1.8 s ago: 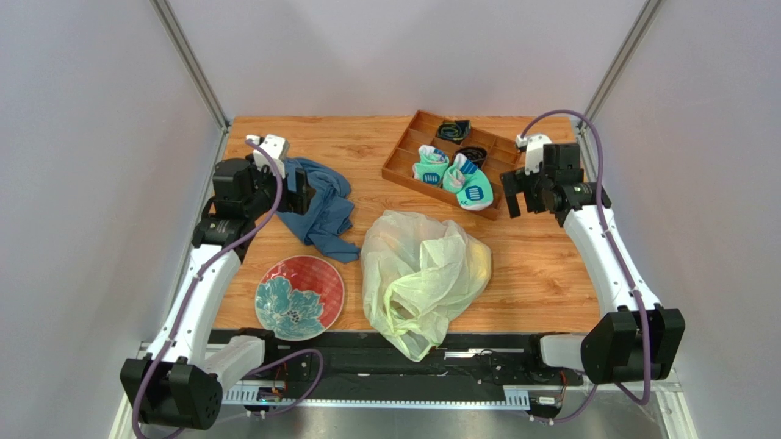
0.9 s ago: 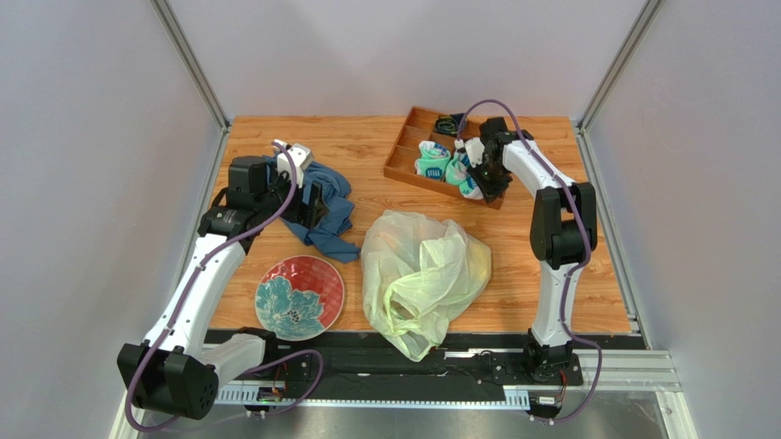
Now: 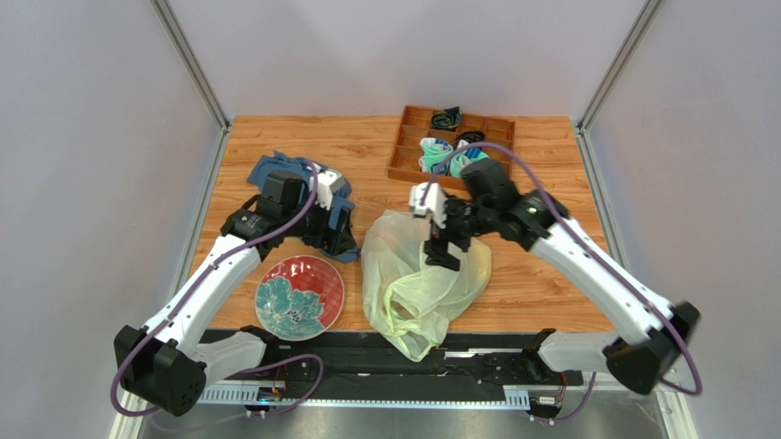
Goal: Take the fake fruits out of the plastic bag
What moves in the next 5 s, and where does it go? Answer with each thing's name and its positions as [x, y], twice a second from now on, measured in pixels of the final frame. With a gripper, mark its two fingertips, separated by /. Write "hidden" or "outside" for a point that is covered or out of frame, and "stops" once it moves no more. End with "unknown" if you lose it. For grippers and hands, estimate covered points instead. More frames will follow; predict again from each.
pale green plastic bag: [422, 278] [422, 278] [415, 266] [425, 262] [429, 260] [430, 258] [430, 252] [391, 183] [393, 181] [408, 206] [411, 204]
fake pineapple: hidden hidden hidden hidden hidden hidden [405, 249] hidden [394, 201] [389, 205] hidden
yellow fake mango: hidden hidden hidden hidden hidden hidden hidden [390, 173] [428, 193] hidden hidden
red fake pepper: hidden hidden [434, 250] [448, 250] [449, 251] [446, 251] [443, 248] [392, 197] [403, 188] hidden hidden
orange-red fake peach: hidden hidden hidden hidden hidden hidden [420, 230] [370, 184] [382, 178] hidden hidden
yellow-orange fake fruit: hidden hidden [384, 287] [392, 286] [396, 284] [399, 278] [396, 272] hidden [411, 226] [410, 236] [393, 218]
robot's left gripper: [332, 232]/[355, 244] [307, 222]/[333, 229] [324, 231]/[345, 239] [372, 265]/[377, 293] [405, 289]/[413, 309] [412, 271]/[437, 279] [403, 251]/[403, 251] [341, 111]/[341, 111] [348, 150]/[348, 150] [347, 163]/[357, 167] [299, 142]/[324, 144]
robot's right gripper: [426, 264]/[431, 225] [401, 298]/[394, 264] [410, 253]/[410, 253] [481, 228]/[481, 228] [501, 235]/[501, 235] [502, 234]/[502, 234] [501, 229]/[501, 229] [480, 138]/[481, 138] [477, 135]/[477, 135] [430, 199]/[450, 160] [383, 297]/[379, 269]

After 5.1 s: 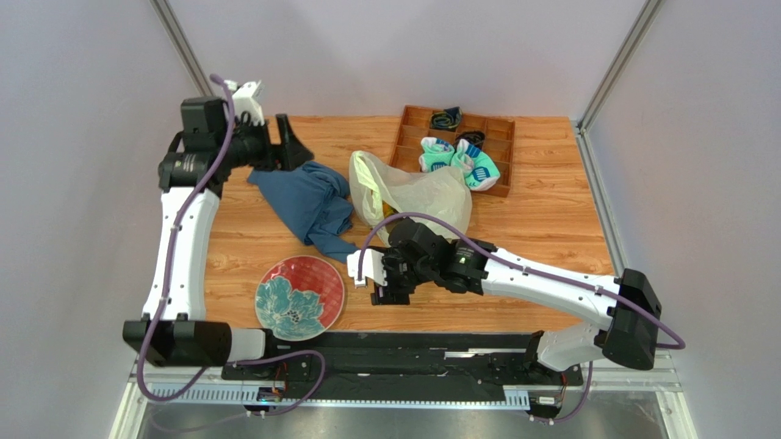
pale green plastic bag: [411, 202] [413, 207] [414, 207] [424, 204] [432, 204] [440, 206] [442, 212] [442, 213] [437, 211] [439, 205] [442, 211]
red and teal plate: [300, 298] [300, 298] [298, 299] [361, 290] [386, 283] stops
yellow-orange fake fruit: [389, 212] [398, 227] hidden hidden hidden hidden hidden hidden hidden hidden [431, 234]
robot's left gripper: [286, 154]/[312, 154] [249, 228]/[277, 221] [253, 236]/[282, 230] [259, 235]/[285, 229] [274, 226]/[299, 222] [375, 193]/[389, 215] [461, 197]/[486, 212] [449, 172]/[484, 177] [459, 173]/[468, 174] [385, 161]/[385, 161] [363, 225]/[363, 225]
robot's right gripper: [378, 299]/[376, 271] [340, 305]/[352, 294] [334, 294]/[339, 293] [394, 288]/[395, 288] [422, 279]/[444, 278] [467, 278]/[485, 246] [506, 241]/[543, 218] [499, 264]/[529, 240] [490, 281]/[508, 249] [505, 185]/[505, 185] [495, 193]/[517, 186]

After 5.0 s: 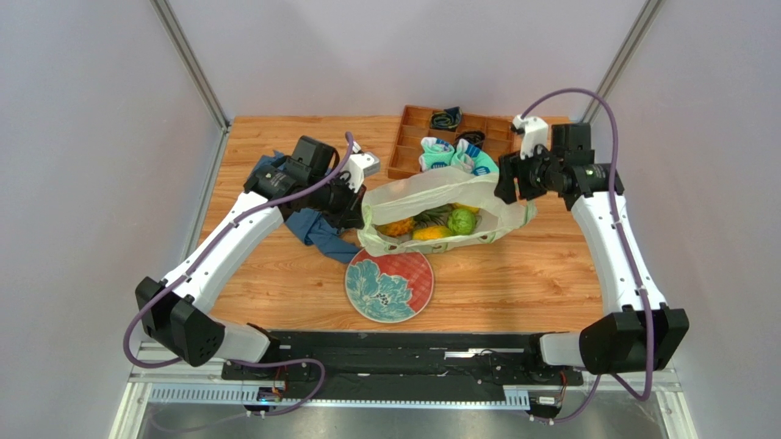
pale green plastic bag: [442, 211] [445, 213] [440, 215] [433, 212] [432, 213] [428, 208] [420, 202] [412, 178] [408, 163] stops
fake pineapple: [410, 223] [412, 222] [409, 221] [411, 221] [411, 213] [423, 219] [415, 171] [394, 230] [377, 262] [382, 246] [381, 243]
yellow fake mango: [465, 209] [468, 210] [469, 209] [465, 209] [465, 208] hidden [448, 216] hidden hidden hidden hidden
green fake fruit: [461, 221] [461, 221] [462, 222] [462, 221] [461, 221] [445, 233] [438, 232] hidden hidden hidden hidden
robot's left gripper: [363, 225]/[363, 225] [369, 211]/[369, 211] [369, 210]/[369, 210] [372, 212]/[372, 212] [373, 206]/[373, 206] [376, 160]/[376, 160] [387, 148]/[387, 148] [371, 73]/[387, 82] [307, 130]/[334, 146] [281, 165]/[310, 182] [284, 163]/[314, 179]
robot's right gripper: [495, 193]/[517, 186] [427, 203]/[430, 197] [432, 224]/[438, 207] [440, 225]/[443, 201] [436, 212]/[436, 211] [461, 219]/[461, 218] [460, 187]/[461, 186] [414, 197]/[414, 197] [411, 234]/[411, 234] [402, 224]/[400, 222] [404, 238]/[380, 217]

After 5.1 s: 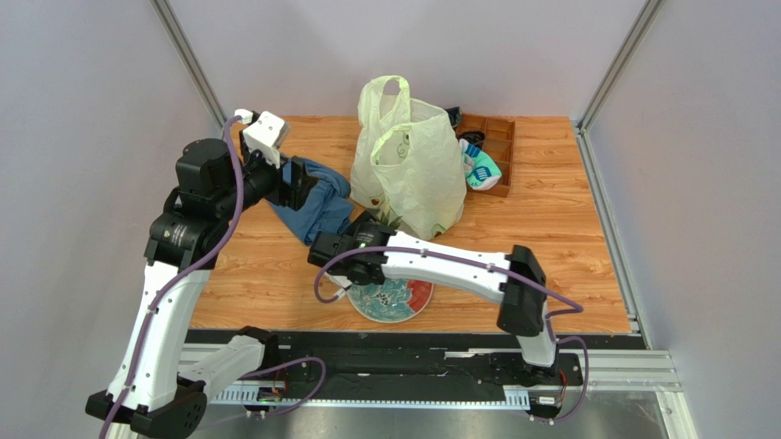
pale green plastic bag: [408, 163] [408, 163] [408, 165] [410, 168] [412, 178] [409, 178] [409, 171] [409, 174] [410, 173] [413, 182] [412, 196]
fake pineapple: [381, 243] [378, 268] [377, 259] stops
robot's left gripper: [288, 160]/[317, 176] [324, 132]/[347, 152] [364, 79]/[385, 90] [378, 99]/[378, 99] [362, 137]/[362, 137] [360, 150]/[360, 150] [355, 147]/[359, 150] [393, 120]/[405, 127] [412, 129]/[412, 129] [362, 149]/[362, 149] [352, 168]/[352, 168]
robot's right gripper: [403, 234]/[379, 211] [458, 170]/[460, 138] [405, 184]/[412, 151] [398, 179]/[400, 173] [494, 230]/[501, 219] [425, 167]/[429, 157] [393, 156]/[396, 152] [415, 179]/[418, 175] [454, 193]/[459, 189] [410, 165]/[416, 155] [423, 205]/[426, 201]

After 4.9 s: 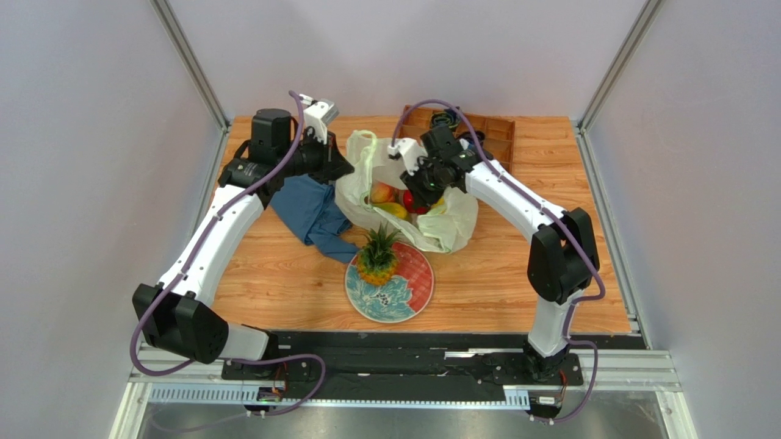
pale green plastic bag: [410, 195] [425, 204] [426, 203] [427, 201] [426, 196] [426, 194] [426, 196] [427, 197] [429, 194] [433, 201] [434, 204]
yellow fake mango: [437, 202] [448, 215] [450, 207] [447, 206] [445, 207] [447, 207] [448, 204] [449, 202] [445, 196] [451, 223] [447, 229]
red fake pepper: [415, 201] [423, 206] [423, 205] [422, 203] [420, 201] [417, 200] [416, 201] [416, 202] [428, 207] stops
orange-red fake peach: [383, 193] [398, 201] [397, 205] [399, 203] hidden hidden hidden hidden [415, 195] hidden hidden
robot's left gripper: [353, 168]/[353, 168] [356, 184]/[356, 184] [372, 186]/[372, 186] [373, 185]/[373, 185] [382, 148]/[382, 148] stops
robot's right gripper: [417, 203]/[420, 199] [467, 232]/[481, 216] [443, 216]/[466, 196] [445, 208]/[460, 197] [443, 203]/[451, 191] [429, 196]/[439, 185] [436, 210]/[455, 192] [445, 213]/[458, 200] [449, 204]/[460, 188] [450, 240]/[464, 216] [450, 234]/[460, 208]

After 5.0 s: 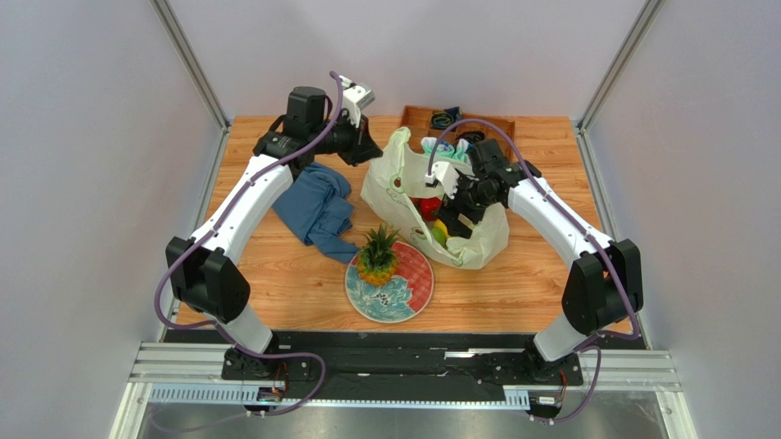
yellow fake mango: [447, 229] [449, 228] [447, 224] [445, 216] [421, 266] [419, 265] [413, 263] [409, 270] stops
robot's left gripper: [383, 153]/[383, 153] [383, 155]/[383, 155] [383, 156]/[383, 156] [384, 155]/[384, 155] [385, 155]/[385, 155] [382, 158]/[382, 158] [382, 163]/[382, 163] [384, 165]/[384, 165] [376, 190]/[376, 190] stops
robot's right gripper: [450, 234]/[460, 208] [443, 243]/[446, 215] [448, 230]/[450, 213] [436, 216]/[437, 193] [403, 266]/[408, 250] [400, 259]/[412, 252] [393, 251]/[415, 244] [418, 198]/[440, 187] [439, 223]/[447, 219] [444, 239]/[467, 226] [425, 227]/[447, 217]

